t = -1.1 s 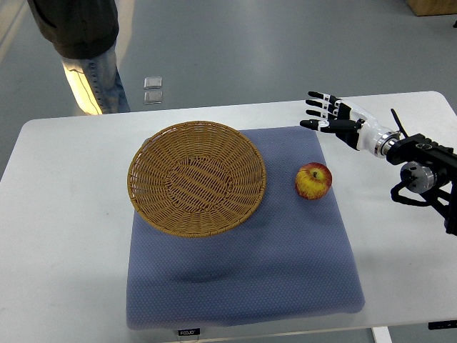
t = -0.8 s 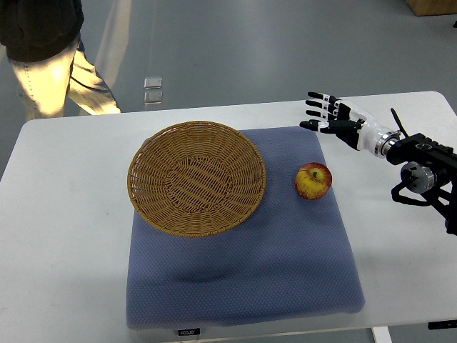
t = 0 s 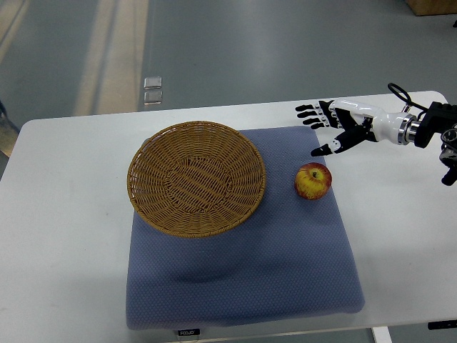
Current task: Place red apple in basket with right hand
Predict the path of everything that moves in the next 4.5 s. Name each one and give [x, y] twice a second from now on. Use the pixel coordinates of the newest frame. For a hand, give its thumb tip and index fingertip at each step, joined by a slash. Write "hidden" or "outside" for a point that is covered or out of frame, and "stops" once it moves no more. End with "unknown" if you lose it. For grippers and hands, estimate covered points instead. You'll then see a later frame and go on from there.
red apple: [313, 181] [313, 181] [313, 181] [305, 167] [296, 154] [261, 153] [211, 172] [211, 180] [220, 173] [217, 171]
white and black robot hand: [312, 153]/[296, 109] [326, 176]/[293, 134] [325, 189]/[292, 149] [314, 179]/[285, 143] [304, 169]/[278, 137] [269, 169]/[243, 141] [223, 186]/[190, 161] [234, 176]/[201, 144] [276, 144]/[261, 102] [301, 141]/[301, 103]

